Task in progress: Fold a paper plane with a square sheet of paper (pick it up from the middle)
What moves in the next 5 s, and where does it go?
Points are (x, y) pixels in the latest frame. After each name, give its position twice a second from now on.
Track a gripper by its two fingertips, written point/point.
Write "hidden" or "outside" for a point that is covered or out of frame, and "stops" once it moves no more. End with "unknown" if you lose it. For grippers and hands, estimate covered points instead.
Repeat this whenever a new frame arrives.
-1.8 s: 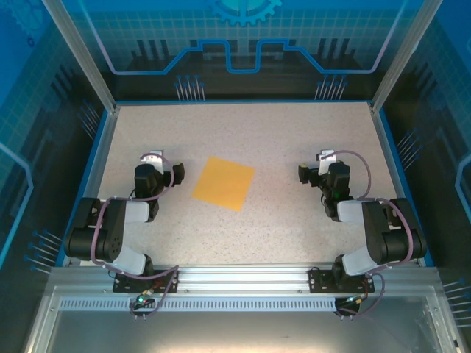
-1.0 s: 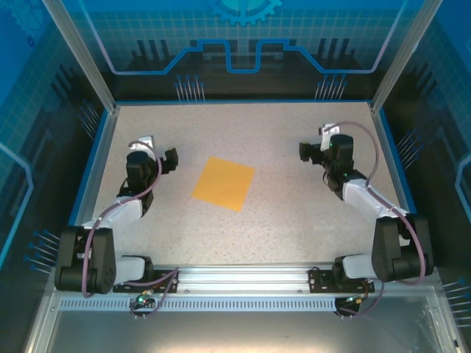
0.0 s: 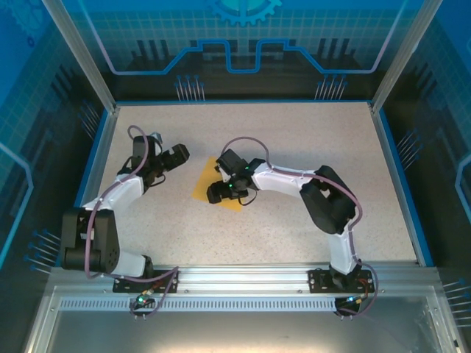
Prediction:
orange paper sheet: (224, 183) (233, 191) (241, 193) (241, 193) (241, 193) (241, 193) (241, 193) (242, 194) (242, 194) (242, 193) (239, 189)
robot's left gripper: (164, 163)/(184, 152) (165, 164)/(185, 153) (169, 168)/(188, 157) (170, 175)/(189, 163) (170, 175)/(189, 163) (170, 176)/(189, 164) (169, 177)/(189, 164) (169, 177)/(189, 165) (169, 177)/(189, 165) (172, 178)/(190, 165) (188, 179)/(198, 168)
robot's right gripper: (212, 199)/(230, 196) (226, 213)/(243, 207) (247, 196)/(272, 191) (226, 189)/(251, 187) (229, 193)/(254, 192) (230, 194)/(253, 194) (231, 194)/(253, 194) (228, 189)/(252, 189) (229, 191)/(251, 192) (232, 190)/(244, 191) (223, 176)/(227, 177)

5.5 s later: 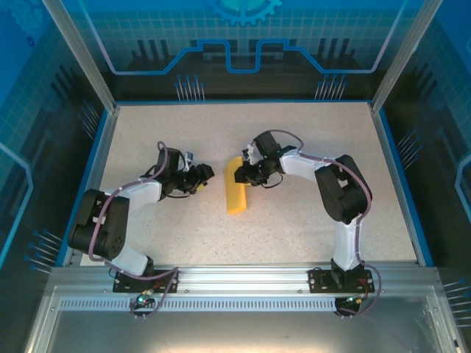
robot's left gripper: (206, 183)/(214, 175) (216, 186)/(224, 180) (220, 184)/(227, 179) (220, 184)/(227, 179) (220, 183)/(227, 178) (220, 184)/(226, 179) (220, 184)/(226, 180) (221, 184)/(226, 180) (227, 182)/(227, 181) (228, 184)/(229, 184) (227, 186)/(228, 186)
robot's right gripper: (235, 182)/(239, 184) (239, 190)/(245, 191) stops

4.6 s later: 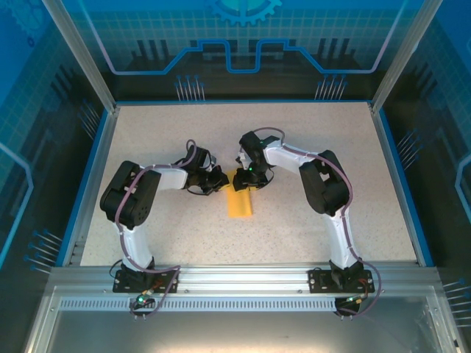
robot's right gripper: (238, 193)/(248, 192) (238, 192)/(248, 192) (237, 191)/(250, 190) (235, 183)/(242, 182) (237, 192)/(243, 192) (237, 194)/(243, 195) (240, 197)/(245, 198) (245, 209)/(250, 210) (244, 211)/(249, 212) (244, 212)/(248, 213) (239, 192)/(243, 193)

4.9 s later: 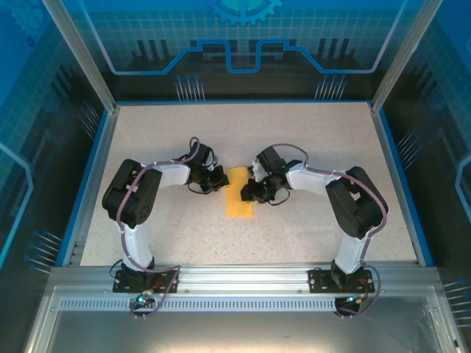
robot's left gripper: (227, 186)/(227, 186) (227, 186)/(227, 186) (227, 186)/(228, 185) (227, 186)/(228, 186) (227, 186)/(228, 186) (227, 186)/(228, 186) (227, 186)/(228, 186) (227, 185)/(227, 184) (232, 175)/(234, 174) (239, 174)/(240, 173) (240, 175)/(241, 174)
robot's right gripper: (242, 201)/(246, 202) (239, 185)/(244, 186) (236, 176)/(241, 177) (241, 174)/(245, 175) (242, 171)/(246, 173) (244, 169)/(247, 171) (247, 191)/(249, 192) (245, 193)/(248, 194) (240, 195)/(242, 195) stops

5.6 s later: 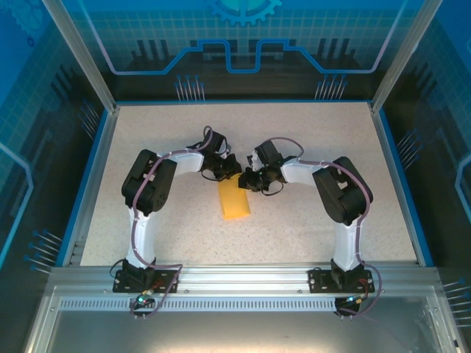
robot's left gripper: (240, 174)/(241, 174) (241, 173)/(242, 172) (240, 175)/(241, 174) (240, 175)/(241, 174) (239, 174)/(241, 173) (243, 178)/(245, 176) (244, 187)/(246, 186) (242, 183)/(243, 182) (240, 177)/(241, 177) (239, 173)/(241, 172) (239, 171)/(240, 170)
robot's right gripper: (238, 187)/(241, 188) (238, 189)/(240, 189) (238, 189)/(240, 190) (241, 199)/(243, 200) (242, 208)/(244, 209) (244, 209)/(245, 210) stops

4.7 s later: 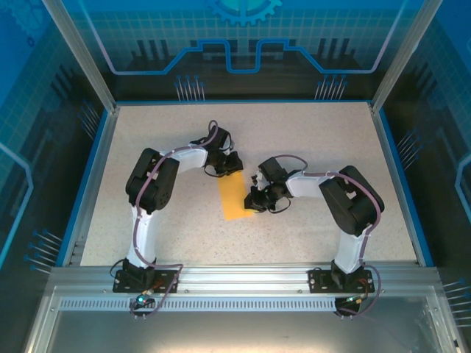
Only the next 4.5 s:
orange paper sheet: (234, 195) (235, 194) (235, 194) (236, 193) (236, 193) (236, 193) (237, 193) (240, 194) (242, 195) (244, 196)
robot's left gripper: (238, 171)/(240, 170) (239, 170)/(240, 169) (239, 170)/(240, 169) (239, 170)/(240, 169) (238, 169)/(242, 168) (217, 148)/(227, 142) (195, 181)/(207, 171) (202, 199)/(214, 188) (211, 209)/(223, 198) (216, 212)/(230, 202)
robot's right gripper: (246, 210)/(247, 211) (245, 204)/(246, 204) (236, 188)/(237, 188) (246, 203)/(247, 203) (255, 215)/(259, 216) (239, 180)/(247, 179) (231, 182)/(240, 181) (240, 183)/(250, 184) (243, 177)/(253, 178) (246, 181)/(257, 181)

